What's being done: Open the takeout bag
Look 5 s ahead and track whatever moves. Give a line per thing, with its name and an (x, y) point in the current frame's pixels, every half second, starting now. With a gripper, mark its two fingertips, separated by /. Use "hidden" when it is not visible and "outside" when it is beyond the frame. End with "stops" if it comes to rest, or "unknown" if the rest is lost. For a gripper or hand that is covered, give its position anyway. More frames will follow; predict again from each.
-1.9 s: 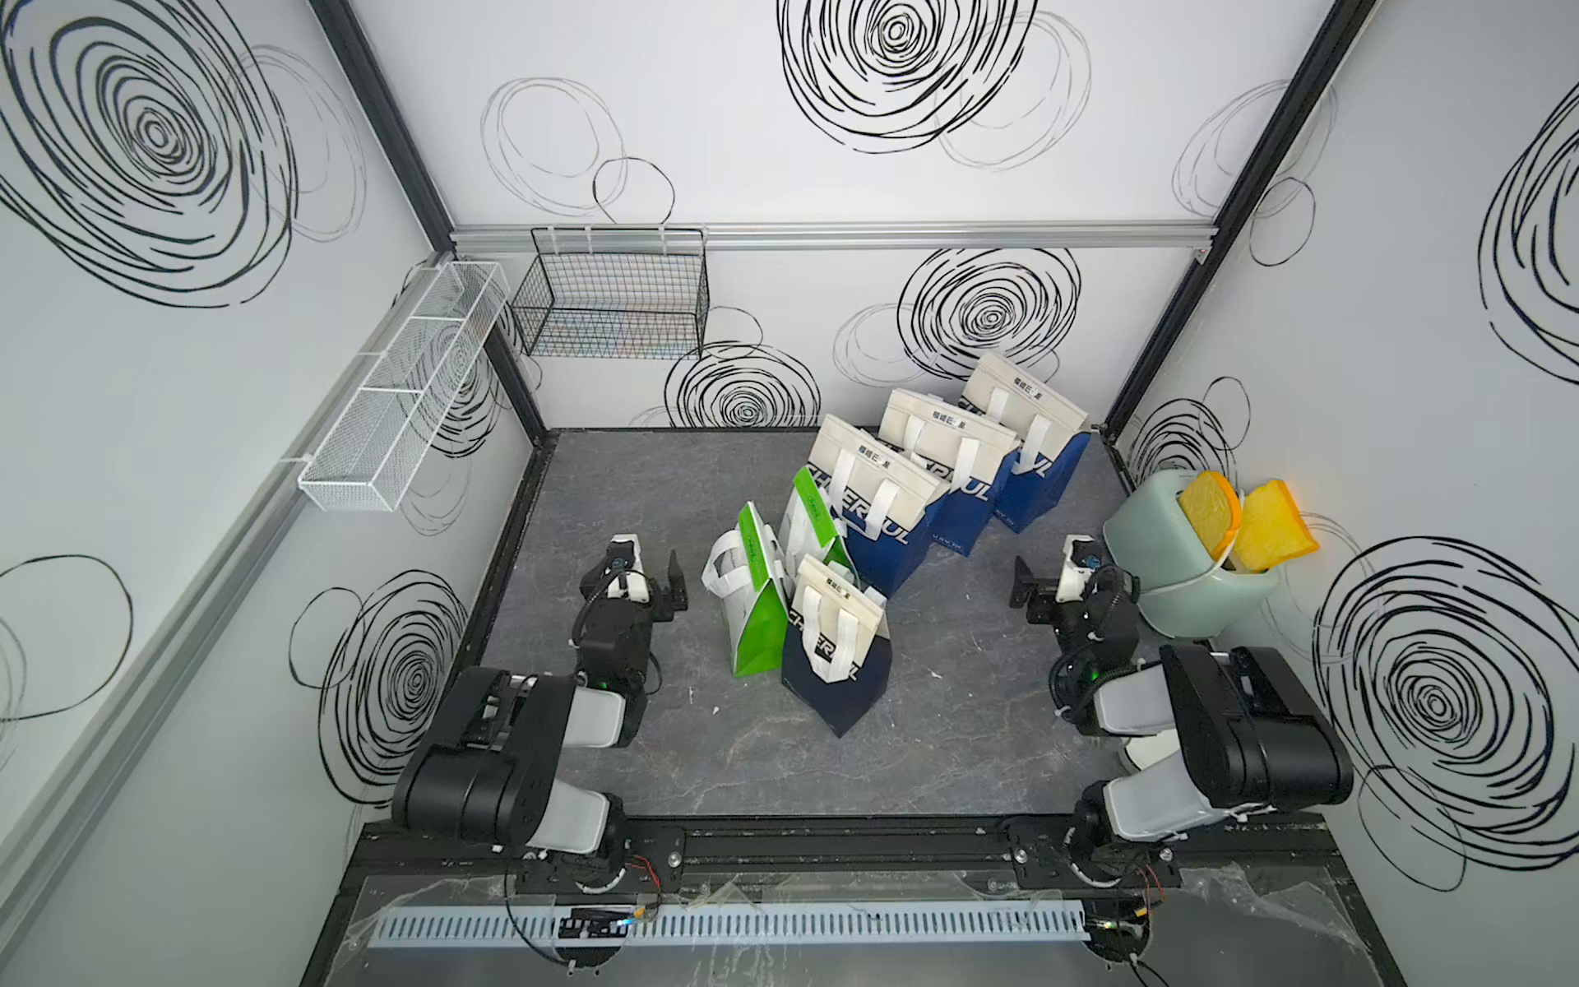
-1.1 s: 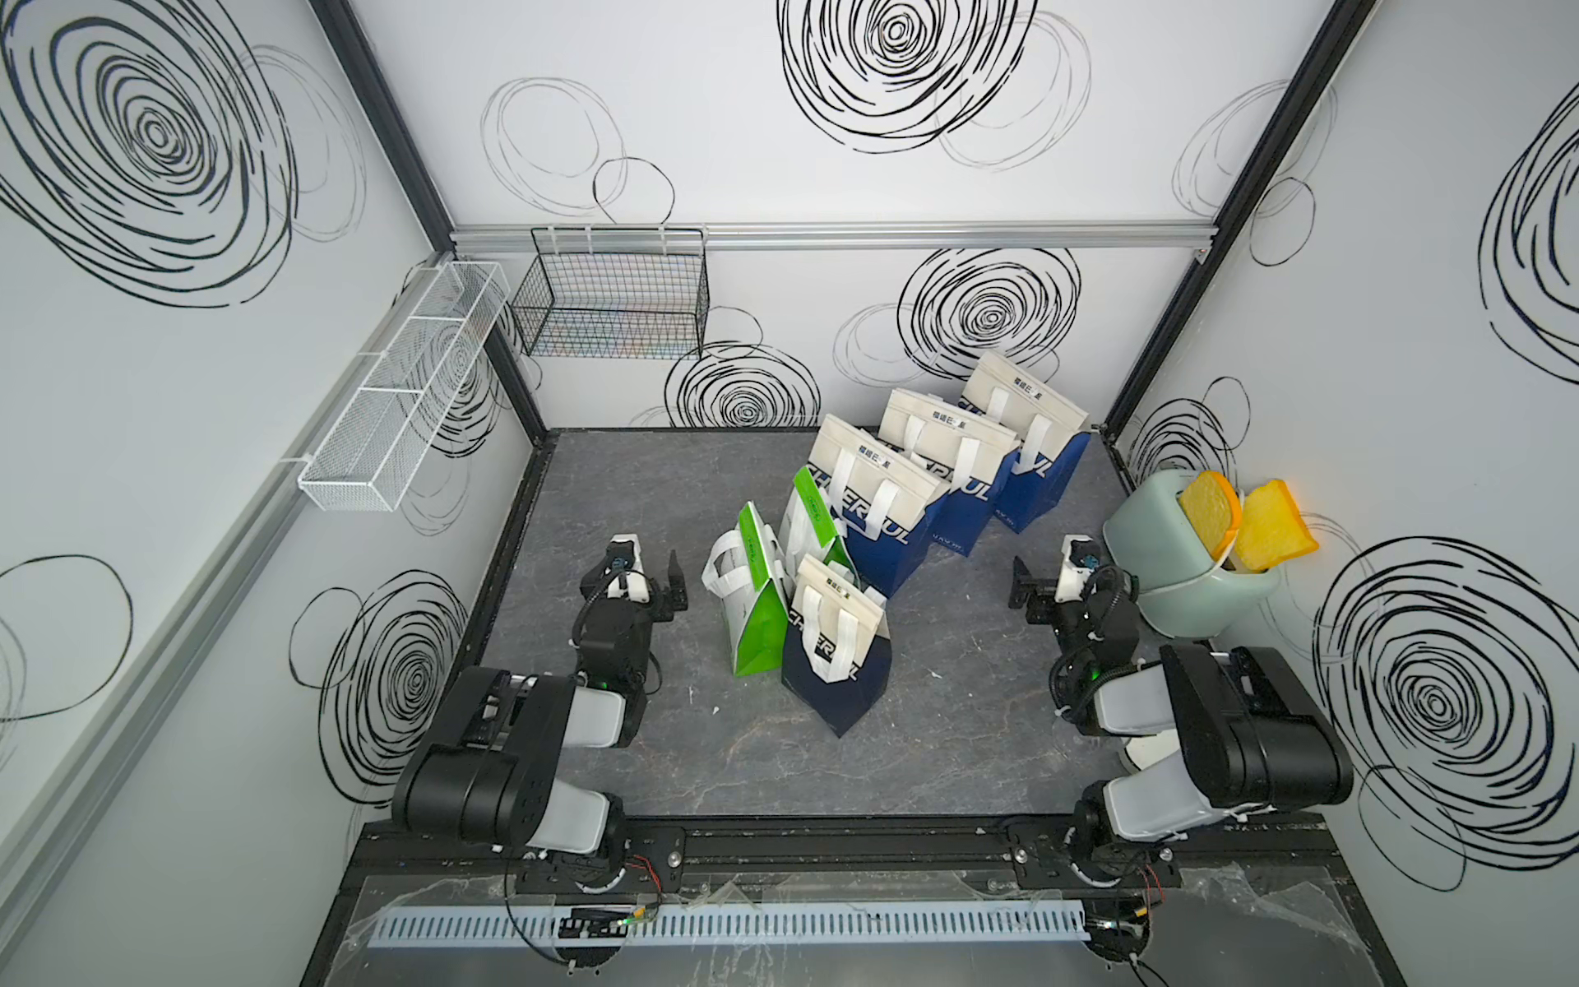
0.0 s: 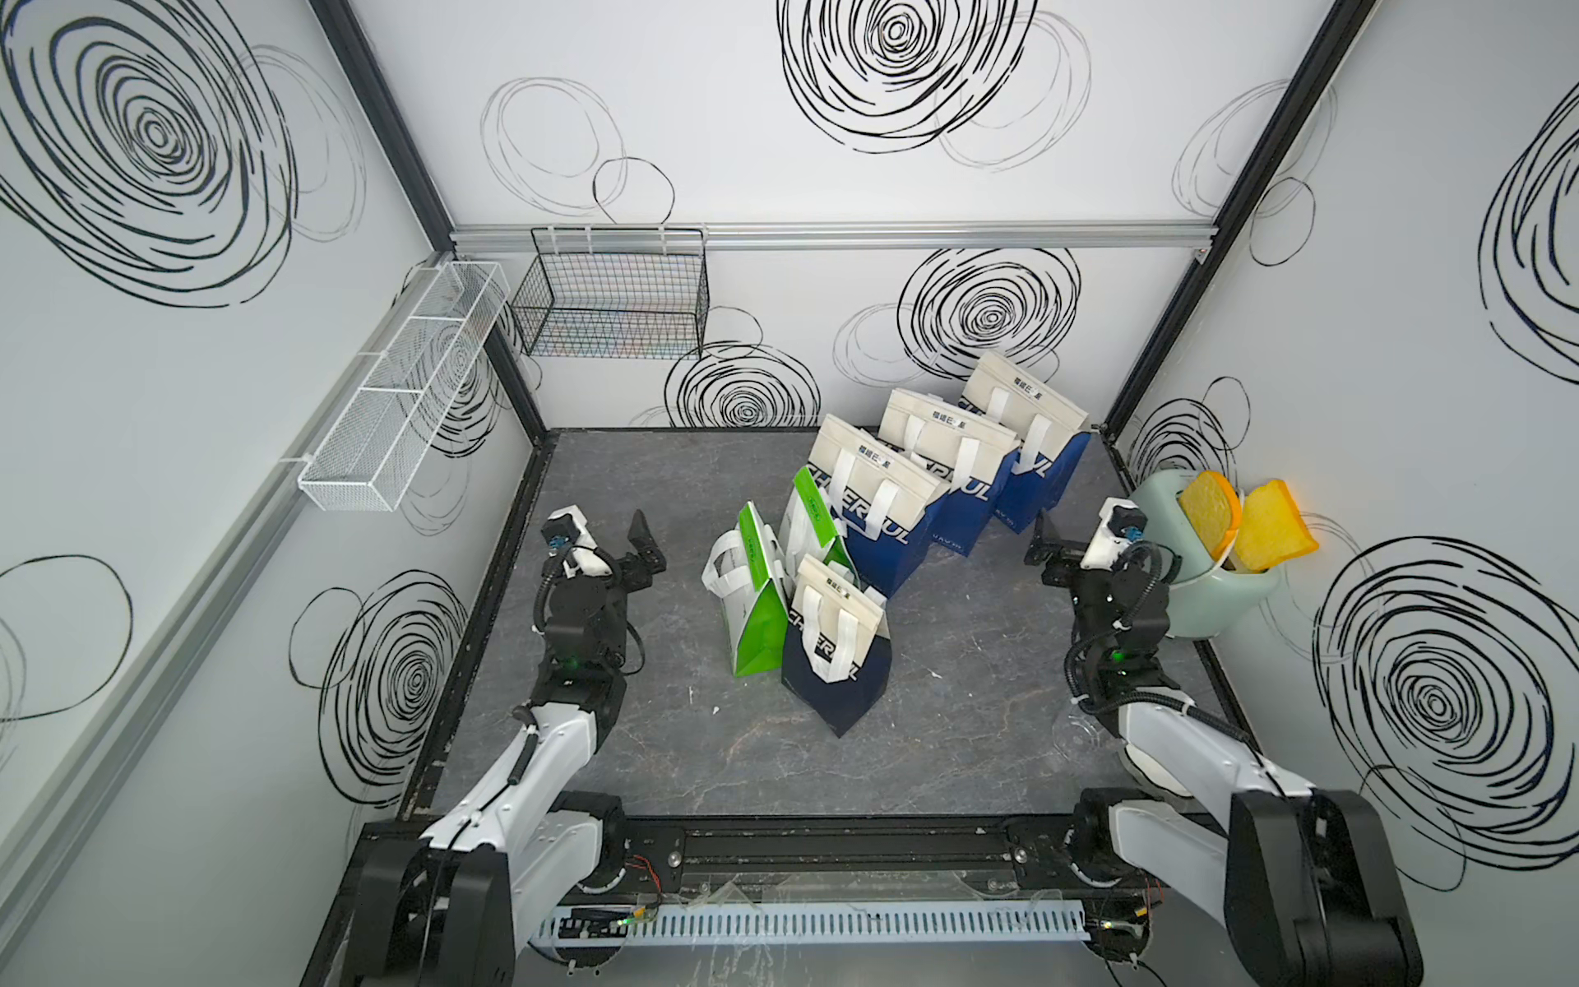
navy and cream takeout bag: (836, 646) (836, 646) (836, 646) (836, 646) (838, 650) (862, 670) (870, 680) (871, 681) (869, 681) (870, 690) (871, 700)
robot's left gripper: (579, 533)/(640, 514) (604, 501)/(657, 487) (666, 561)/(723, 581) (658, 571)/(718, 591) (657, 572)/(716, 591) (721, 576)/(762, 612) (795, 618)/(822, 687) (803, 613)/(829, 680) (817, 623)/(834, 671) (825, 630)/(837, 665) (847, 670)/(858, 705)
robot's right gripper: (1041, 513)/(1106, 522) (931, 473)/(985, 450) (842, 593)/(871, 556) (833, 599)/(853, 575) (845, 591)/(846, 590) (873, 619)/(874, 618) (881, 634)/(881, 633) (879, 630)/(879, 628) (880, 636)/(878, 619) (901, 640)/(904, 590) (900, 633)/(907, 584)

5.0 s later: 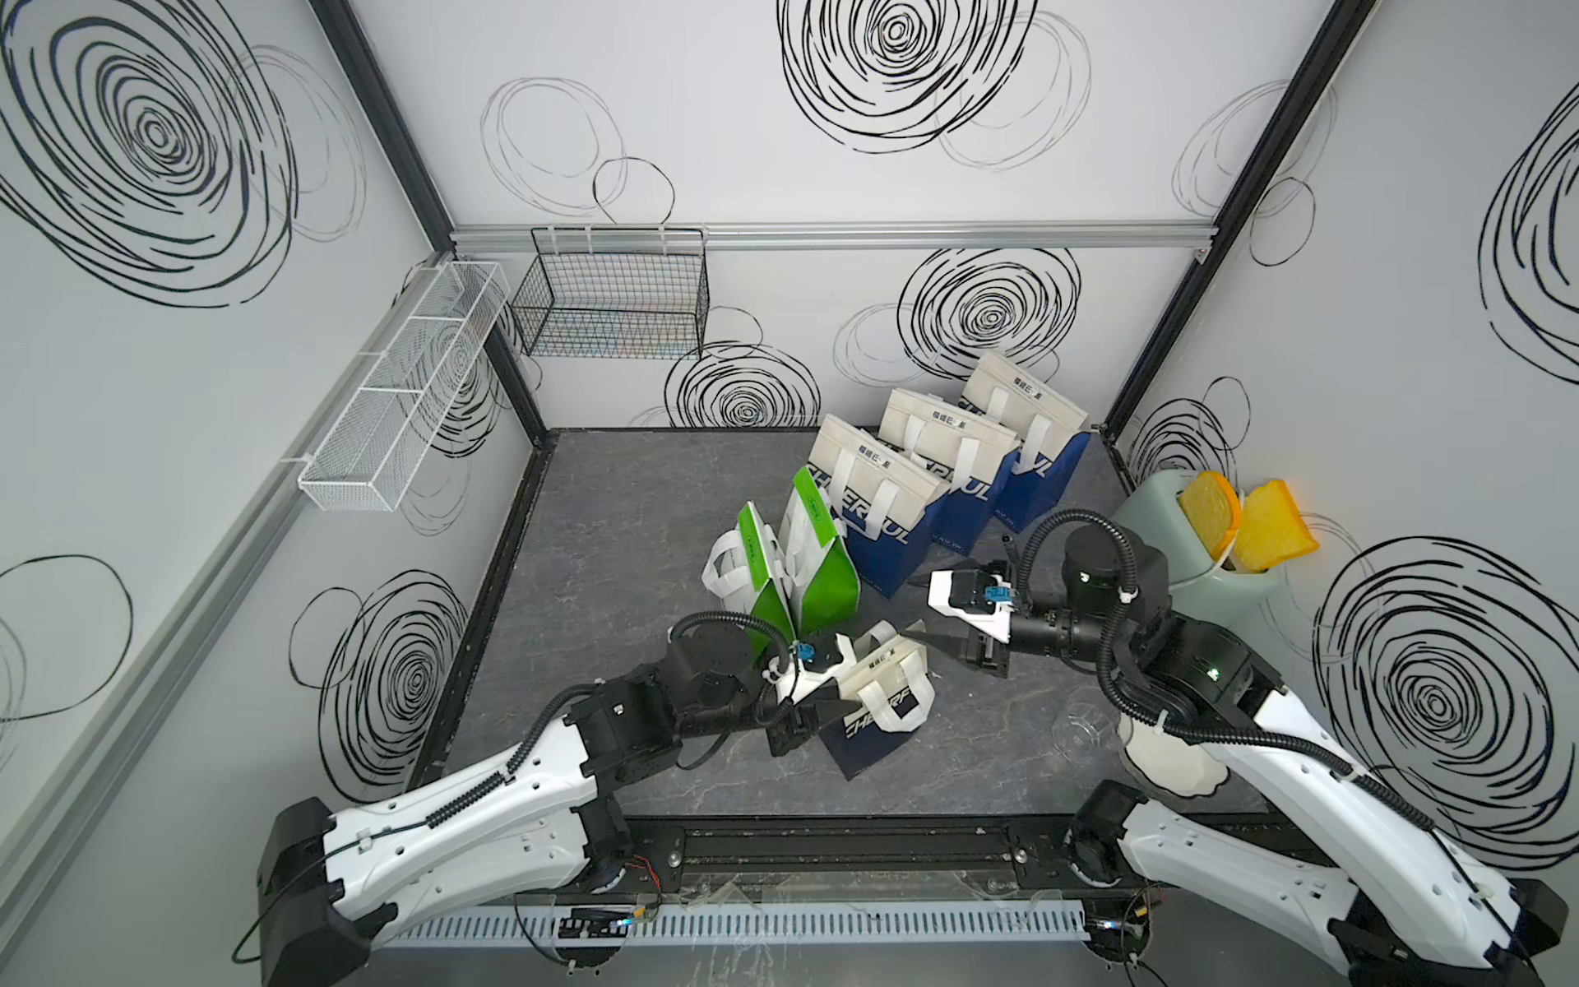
robot's right gripper: (901, 632)/(908, 583) (903, 634)/(913, 584) (901, 642)/(909, 591) (893, 695)/(897, 638) (861, 718)/(862, 671) (845, 706)/(850, 668) (836, 695)/(840, 662) (833, 684)/(838, 657) (833, 678)/(838, 657) stops

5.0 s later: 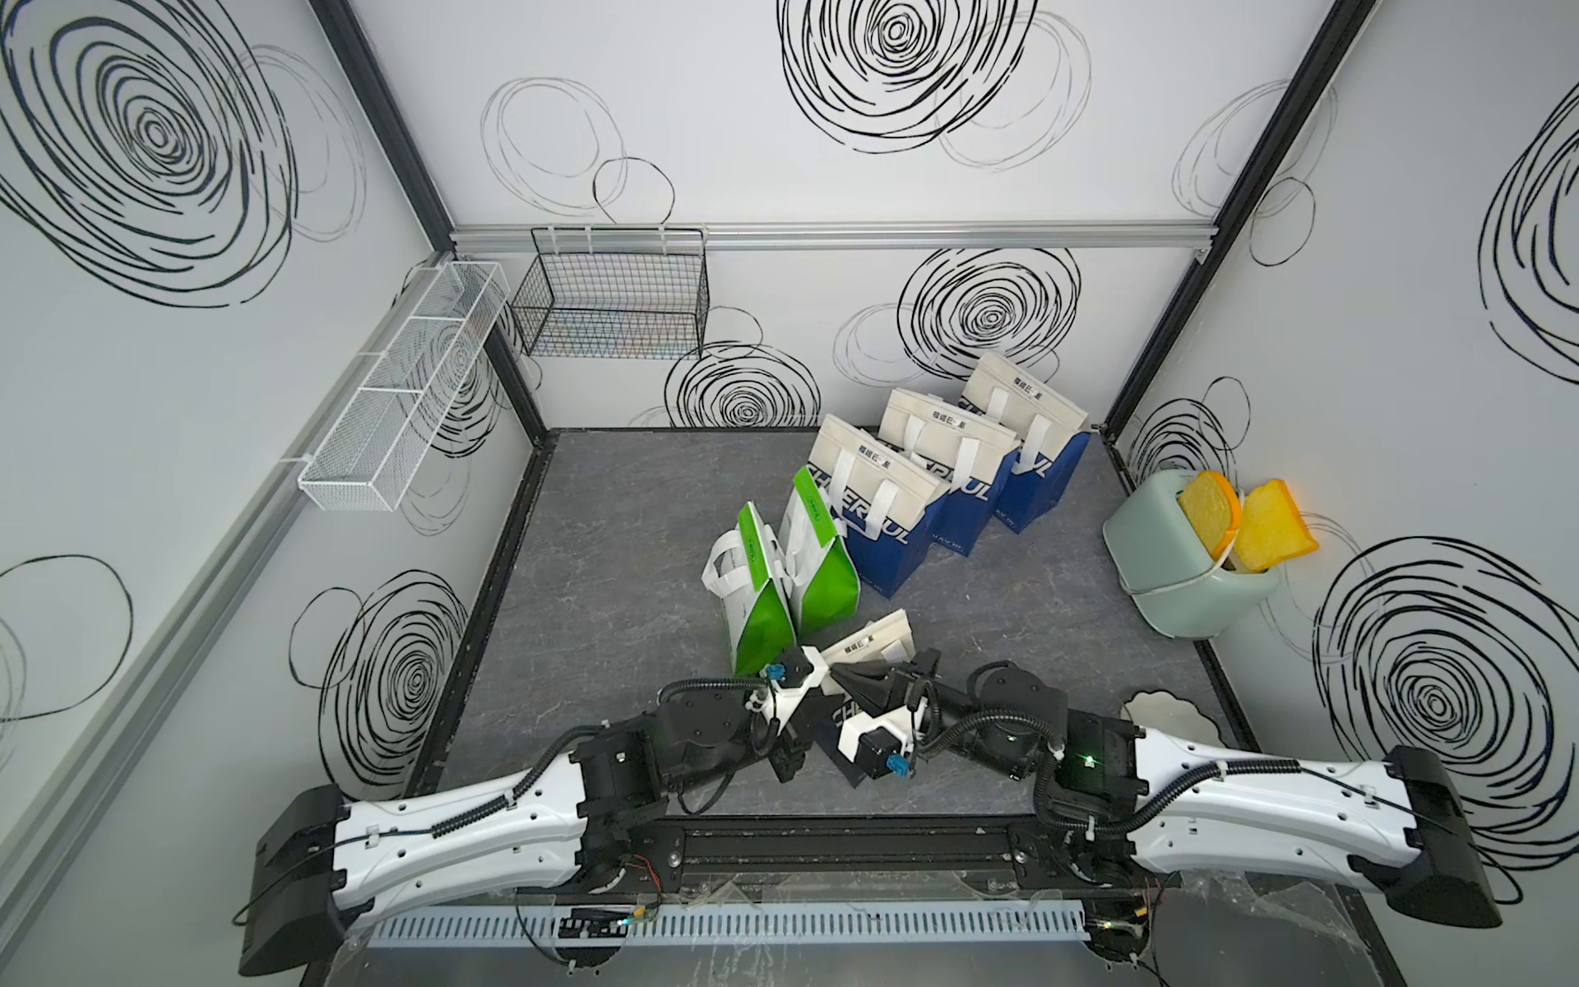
robot's right gripper: (833, 669)/(833, 668) (835, 669)/(835, 667) (840, 661)/(840, 660) (844, 648)/(845, 646) (842, 641)/(842, 639) (842, 638)/(842, 636) (848, 640)/(853, 605) (890, 644)/(892, 609) (902, 688)/(895, 651) (900, 654)/(898, 622) (896, 643)/(894, 618)

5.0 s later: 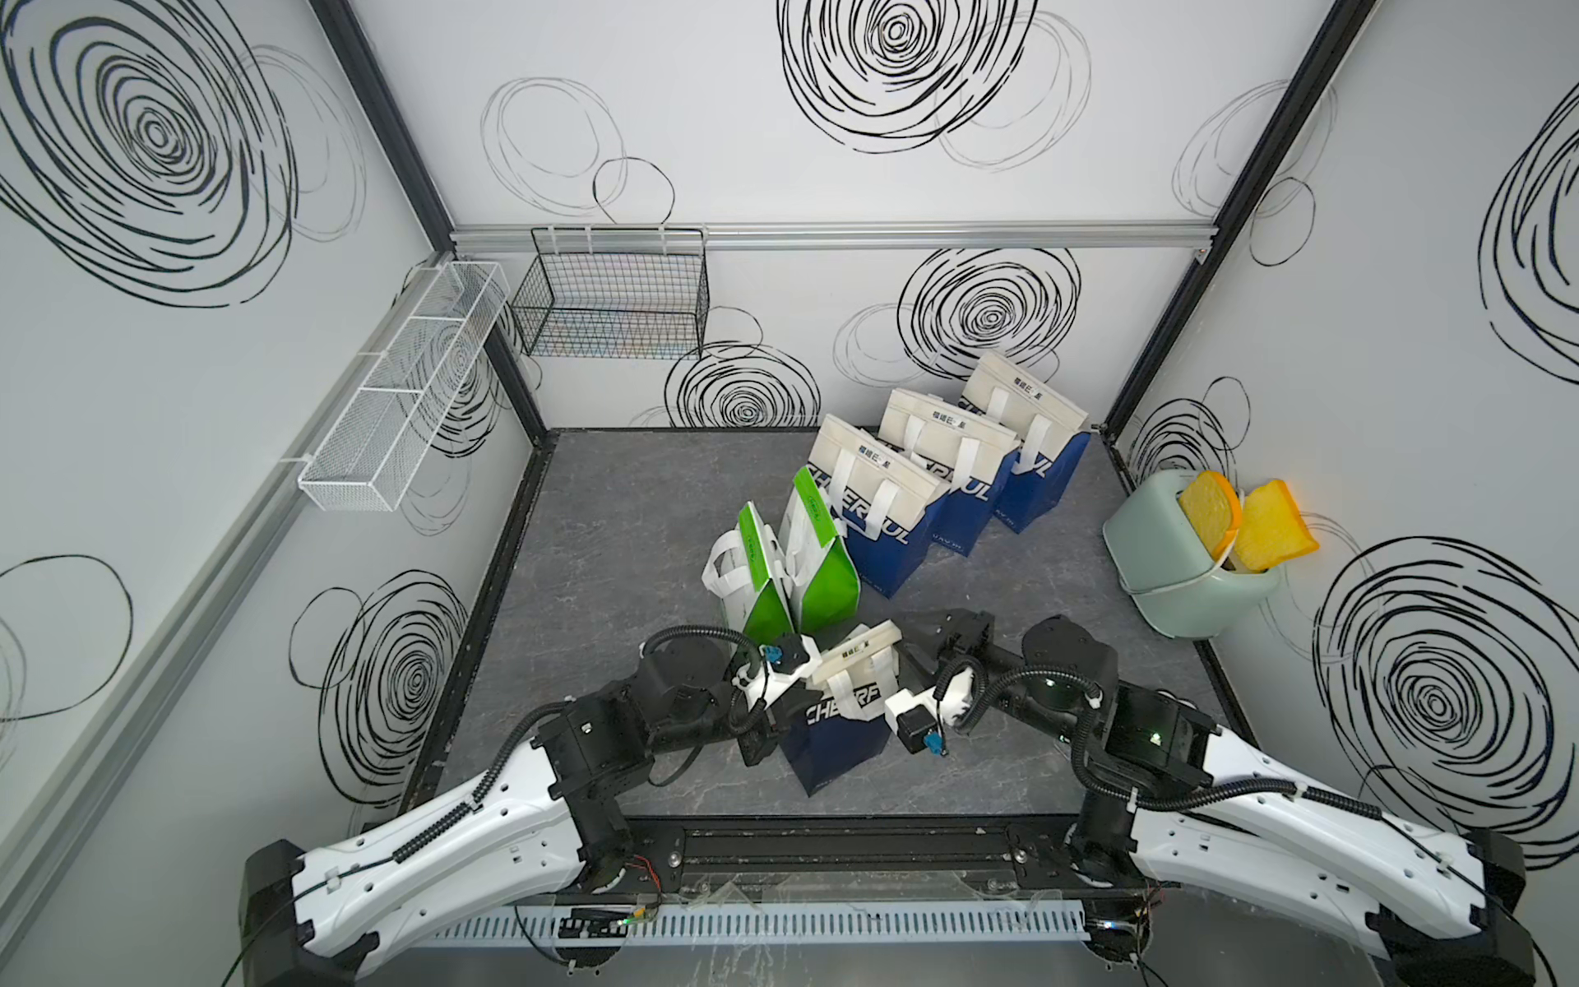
robot's right gripper: (895, 642)/(894, 618) (890, 626)/(890, 625) (889, 633)/(888, 632) (889, 634)/(889, 632) (890, 630)/(890, 628) (893, 627)/(893, 625) (893, 616)/(894, 615) (895, 613)/(895, 612) (896, 608)/(897, 606) (902, 651)/(904, 599) (865, 697)/(861, 651)

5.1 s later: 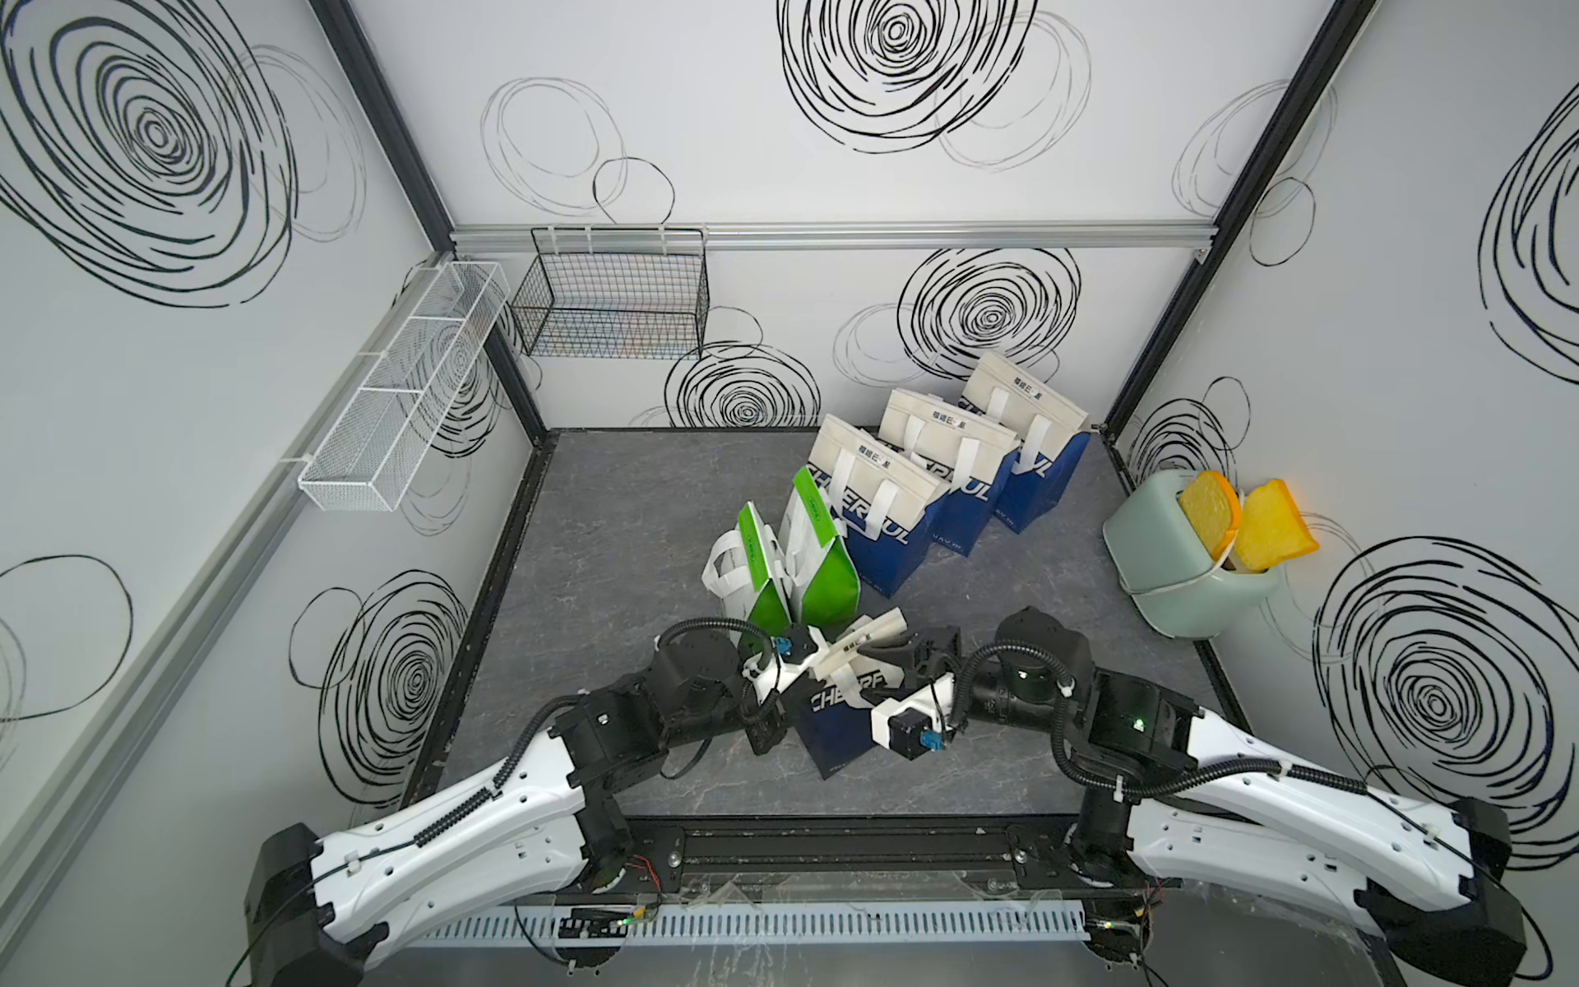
robot's left gripper: (822, 682)/(823, 684) (822, 681)/(823, 684) (822, 681)/(823, 684) (821, 681)/(823, 683) (821, 680)/(822, 683) (822, 679)/(823, 682) (822, 679)/(823, 681) (806, 660)/(827, 701) (779, 641)/(811, 696) (755, 631)/(797, 689) (746, 627)/(790, 686)
robot's right gripper: (861, 694)/(859, 653) (858, 669)/(859, 641) (855, 652)/(856, 630) (853, 645)/(853, 644) (851, 644)/(851, 643) (852, 617)/(852, 616) (851, 605)/(851, 603) (862, 589)/(866, 572) (885, 605)/(897, 558) (873, 628)/(888, 568) (849, 611)/(864, 556)

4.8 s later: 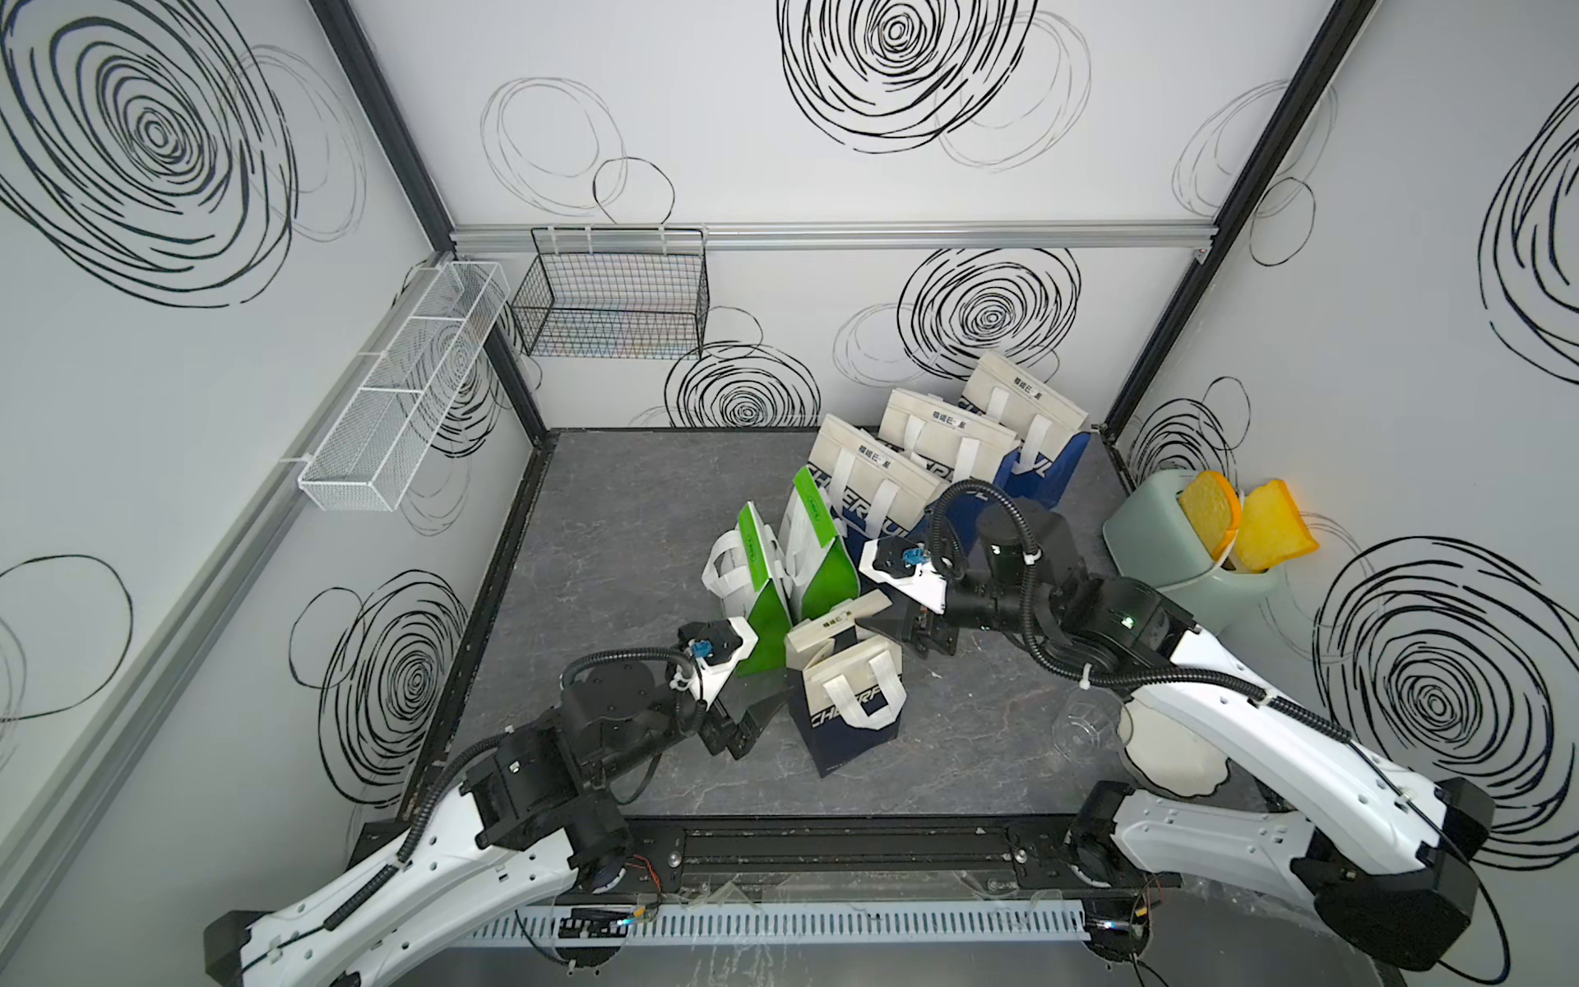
navy and cream takeout bag: (846, 683) (846, 683) (846, 683) (846, 683) (846, 688) (847, 691) (849, 693) (924, 627) (999, 561) (1039, 542) (1070, 534)
robot's left gripper: (750, 629)/(793, 688) (739, 623)/(785, 682) (685, 596)/(750, 633) (689, 602)/(750, 642) (696, 614)/(754, 657) (698, 616)/(756, 660) (697, 617)/(754, 661) (701, 618)/(757, 663) (709, 623)/(763, 671) (717, 629)/(769, 681) (719, 630)/(771, 683)
robot's right gripper: (858, 621)/(873, 563) (841, 595)/(858, 540) (835, 565)/(860, 508) (831, 646)/(826, 580) (835, 672)/(825, 614) (837, 664)/(829, 625) (839, 645)/(839, 642) (909, 562)/(910, 561) (1021, 508)/(1022, 507) (1083, 483)/(1084, 483) (1088, 474)/(1109, 469)

